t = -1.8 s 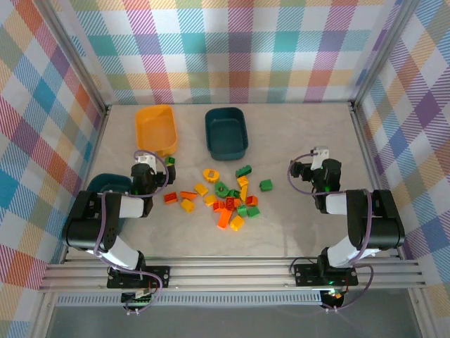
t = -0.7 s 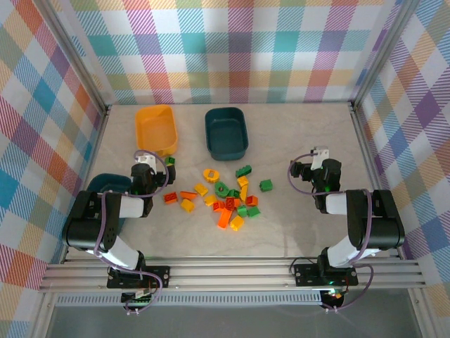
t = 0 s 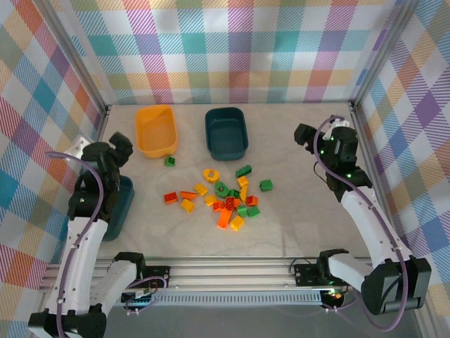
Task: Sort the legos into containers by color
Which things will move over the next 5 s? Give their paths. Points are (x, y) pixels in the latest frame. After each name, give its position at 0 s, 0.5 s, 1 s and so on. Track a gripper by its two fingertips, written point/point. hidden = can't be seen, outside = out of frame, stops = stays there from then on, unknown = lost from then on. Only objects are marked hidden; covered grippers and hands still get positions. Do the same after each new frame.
dark teal bin: (108, 208) (102, 204) (98, 203) (99, 206) (111, 204) (108, 189) (112, 158) (133, 140) (162, 136) (170, 136) (168, 135)
orange bin: (156, 131) (156, 131) (156, 131) (156, 131) (156, 131) (156, 131) (157, 131) (177, 129) (204, 129) (216, 131) (219, 131)
dark teal bin: (226, 134) (226, 134) (226, 134) (226, 134) (226, 134) (226, 134) (226, 134) (231, 134) (247, 134) (258, 134) (261, 135)
small green brick: (169, 161) (169, 161) (169, 161) (169, 161) (169, 161) (169, 161) (169, 161) (169, 161) (172, 164) (175, 169) (175, 172)
robot's left gripper: (97, 160)/(117, 138) (123, 206)/(139, 191) (126, 197)/(141, 186) (111, 190)/(125, 175) (121, 193)/(128, 187) (115, 169)/(116, 169) (123, 136)/(124, 135) (150, 127)/(151, 126) (182, 126)/(183, 126) (187, 124)/(197, 122) (139, 115)/(153, 109)
robot's right gripper: (300, 127)/(320, 135) (288, 157)/(303, 167) (287, 162)/(303, 171) (288, 165)/(303, 174) (287, 168)/(303, 178) (288, 169)/(303, 178) (289, 175)/(305, 184) (288, 173)/(304, 183) (279, 150)/(297, 159) (271, 133)/(289, 139) (273, 141)/(285, 144)

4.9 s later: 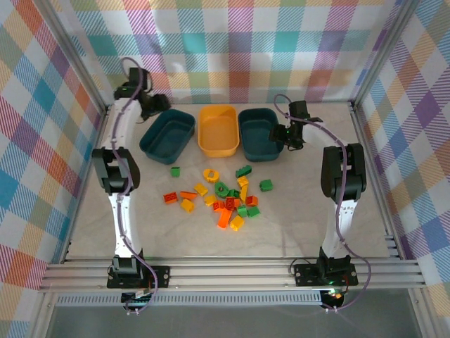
dark teal bin: (167, 136) (168, 134) (171, 131) (181, 130) stops
green square brick: (266, 185) (266, 185) (266, 185) (266, 185) (266, 185) (266, 185) (266, 185) hidden (266, 185) hidden (268, 143)
robot's left gripper: (153, 114)/(166, 107) (142, 140)/(154, 136) (150, 145)/(154, 144) (162, 143)/(163, 143) (165, 144)/(166, 144) (159, 144)/(171, 143) (141, 148)/(162, 135) (174, 188)/(189, 173) (179, 179)/(194, 165) (197, 182)/(215, 175) (209, 205)/(230, 206)
robot's right gripper: (272, 138)/(287, 142) (274, 149)/(281, 152) (277, 152)/(280, 153) (278, 146)/(280, 147) (281, 151)/(284, 152) (279, 147)/(290, 150) (282, 149)/(297, 154) (261, 190)/(280, 188) (261, 183)/(270, 182) (260, 130)/(270, 130) (261, 131)/(277, 131)

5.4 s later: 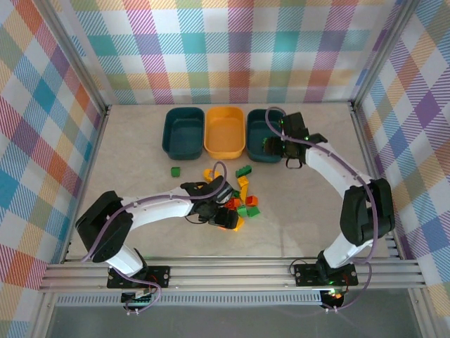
long orange brick: (224, 218) (224, 220) (224, 220) (224, 220) (223, 220) (223, 220) hidden (231, 137) (232, 141) (232, 144) (232, 144)
yellow square brick: (237, 223) (241, 218) (243, 216) (243, 215) (243, 215) (243, 215) (243, 215) (243, 215) (243, 215) hidden hidden
robot's left gripper: (214, 219)/(232, 223) (220, 214)/(235, 219) (220, 212)/(236, 218) (216, 215)/(232, 222) (219, 216)/(232, 222) (221, 219)/(228, 222) (223, 179)/(230, 181) (228, 137)/(235, 137) (212, 144)/(232, 144) (229, 210)/(249, 218) (232, 214)/(249, 224)
robot's right gripper: (270, 148)/(287, 149) (273, 171)/(290, 173) (274, 171)/(290, 173) (274, 171)/(290, 174) (274, 171)/(290, 174) (275, 172)/(292, 175) (275, 168)/(292, 171) (278, 175)/(296, 179) (278, 177)/(297, 181) (281, 181)/(300, 185) (282, 181)/(302, 184)

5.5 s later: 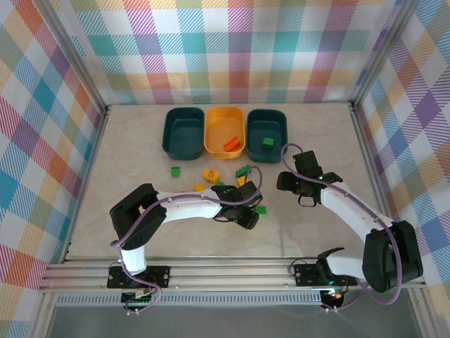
yellow square brick: hidden hidden (219, 154) (191, 129) (196, 130) stops
long green brick: (243, 171) (243, 171) (243, 171) (243, 171) (243, 171) (243, 171) (244, 171) (245, 172) (254, 151) (261, 136) (262, 134)
robot's left gripper: (239, 213)/(252, 221) (244, 218)/(250, 222) (197, 138)/(204, 137) (187, 130)/(194, 128) (174, 139)/(193, 130) (166, 182)/(187, 172) (165, 181)/(186, 171) (165, 181)/(186, 172) (169, 180)/(189, 170) (179, 182)/(197, 172) (175, 183)/(195, 172)
robot's right gripper: (282, 182)/(301, 186) (282, 180)/(300, 184) (277, 179)/(294, 183) (268, 179)/(285, 185) (257, 178)/(273, 183) (242, 162)/(255, 169) (243, 167)/(251, 172) (243, 166)/(247, 169) (245, 148)/(249, 150) (270, 126)/(274, 129) (275, 141)/(287, 146)

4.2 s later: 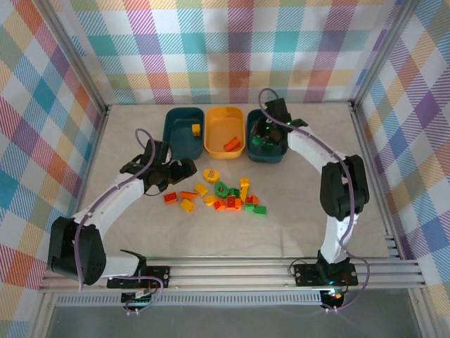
small green brick: hidden hidden hidden hidden (176, 170) hidden hidden (262, 150) stops
robot's left gripper: (174, 181)/(193, 170) (178, 183)/(198, 172) (169, 185)/(190, 172) (169, 172)/(185, 165) (172, 171)/(181, 169) (188, 171)/(195, 170) (253, 129)/(260, 129) (256, 136)/(272, 135) (191, 158)/(212, 145) (165, 209)/(168, 186) (169, 204)/(167, 185)
robot's right gripper: (257, 131)/(261, 133) (266, 127)/(277, 132) (273, 169)/(284, 173) (273, 189)/(284, 193) (280, 188)/(292, 193) (286, 187)/(298, 192) (290, 183)/(300, 190) (289, 176)/(300, 184) (283, 177)/(295, 184) (274, 182)/(286, 187) (278, 180)/(291, 186)

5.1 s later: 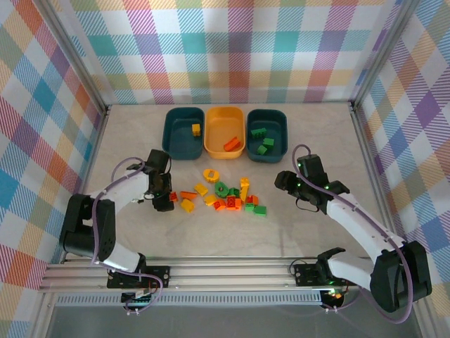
red-orange square brick: (170, 198) (173, 192) (183, 165) (205, 134) hidden (229, 119) stops
round yellow brick: (211, 175) (211, 175) (211, 175) (211, 175) (211, 175) (211, 175) (211, 176) (212, 177) (212, 170) (185, 129) (186, 138)
robot's left gripper: (169, 205)/(167, 187) (171, 206)/(171, 195) (164, 195)/(164, 187) (201, 137)/(206, 128) (219, 130)/(232, 120) (202, 171)/(224, 169) (201, 173)/(222, 176) (202, 177)/(218, 180) (203, 170)/(217, 172) (177, 131)/(191, 127) (173, 136)/(194, 128)
robot's right gripper: (279, 180)/(292, 186) (280, 182)/(292, 188) (280, 182)/(292, 188) (280, 181)/(292, 187) (283, 180)/(296, 186) (278, 184)/(291, 189) (275, 185)/(291, 190) (275, 186)/(290, 192) (275, 186)/(290, 191) (276, 183)/(292, 189) (266, 187)/(282, 189)

